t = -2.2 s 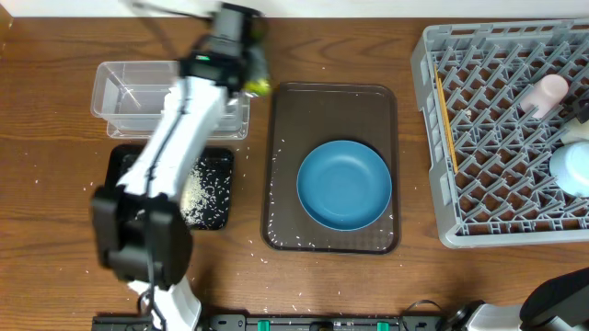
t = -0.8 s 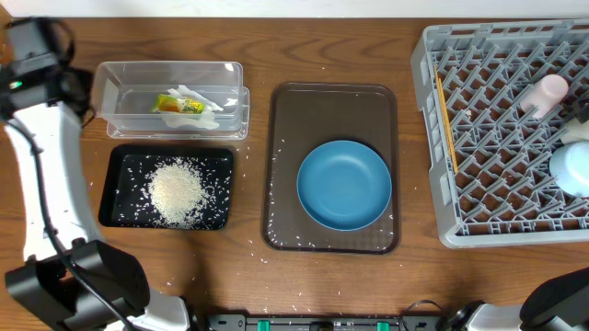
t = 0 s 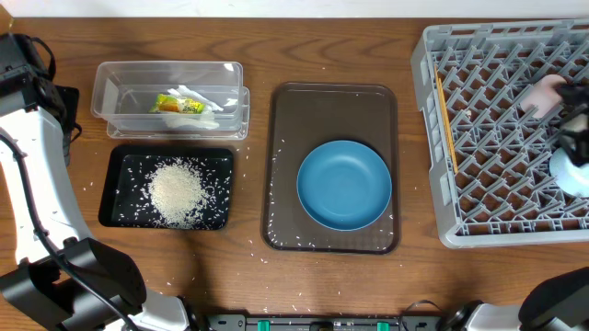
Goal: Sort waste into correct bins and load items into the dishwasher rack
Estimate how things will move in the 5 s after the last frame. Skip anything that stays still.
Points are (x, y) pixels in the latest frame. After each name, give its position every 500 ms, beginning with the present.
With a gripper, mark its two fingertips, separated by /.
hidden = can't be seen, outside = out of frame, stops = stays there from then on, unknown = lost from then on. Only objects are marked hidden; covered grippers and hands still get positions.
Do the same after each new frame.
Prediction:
blue bowl: (344, 185) (344, 185) (344, 185) (344, 185) (344, 185) (344, 185) (378, 149) (412, 113) (440, 77) (447, 42) (450, 31)
right gripper: (549, 142)/(553, 88) (375, 140)/(381, 110) (340, 154)/(356, 136) (304, 169)/(331, 162) (280, 206)/(313, 200) (284, 227)/(309, 213) (325, 175)/(343, 163) (365, 123)/(378, 113) (405, 72)/(411, 65) (440, 29)/(444, 23) (457, 14)/(461, 9)

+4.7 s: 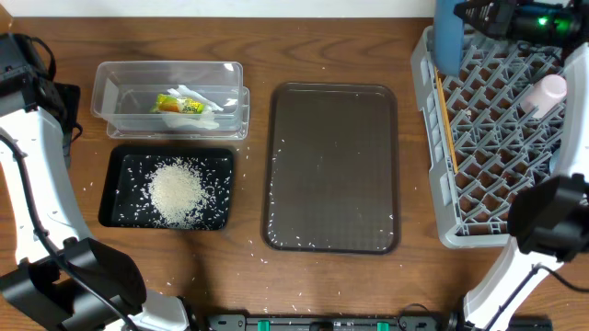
blue bowl: (449, 28) (451, 34) (459, 42) (469, 54) (473, 60) (473, 60) (482, 73) (489, 82) stops
right gripper: (454, 12)/(457, 6) (459, 16)/(463, 11) (473, 26)/(477, 21) (509, 39)/(515, 29) (505, 49)/(517, 23) (465, 61)/(475, 26) (463, 63)/(470, 29) (481, 80)/(490, 43) (484, 124)/(495, 84) (466, 148)/(477, 110) (438, 153)/(449, 118)

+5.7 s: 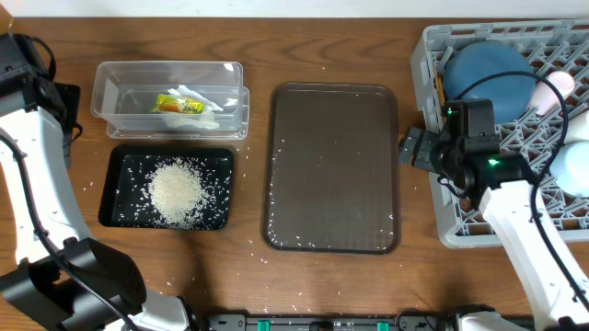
left gripper: (26, 170)/(68, 167) (26, 170)/(68, 167) (26, 170)/(68, 167) (26, 170)/(68, 167) (26, 170)/(68, 167) (26, 170)/(68, 167) (26, 171)/(69, 169) (29, 178)/(72, 177) (61, 206)/(104, 206) (113, 194)/(157, 189) (140, 192)/(184, 185)
right gripper: (399, 161)/(410, 130) (407, 169)/(434, 147) (414, 178)/(459, 164) (418, 184)/(473, 176) (417, 187)/(471, 180) (416, 189)/(469, 185) stops

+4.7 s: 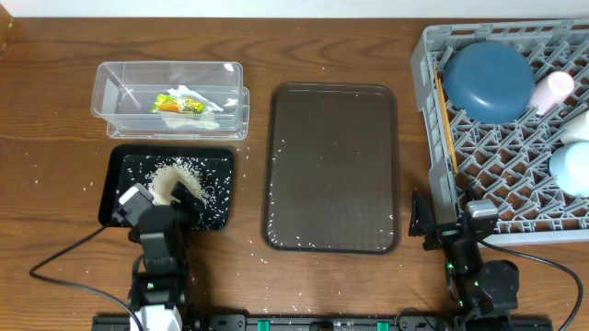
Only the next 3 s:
left gripper: (134, 189)/(179, 182) (144, 194)/(188, 188) (150, 192)/(195, 183) stops

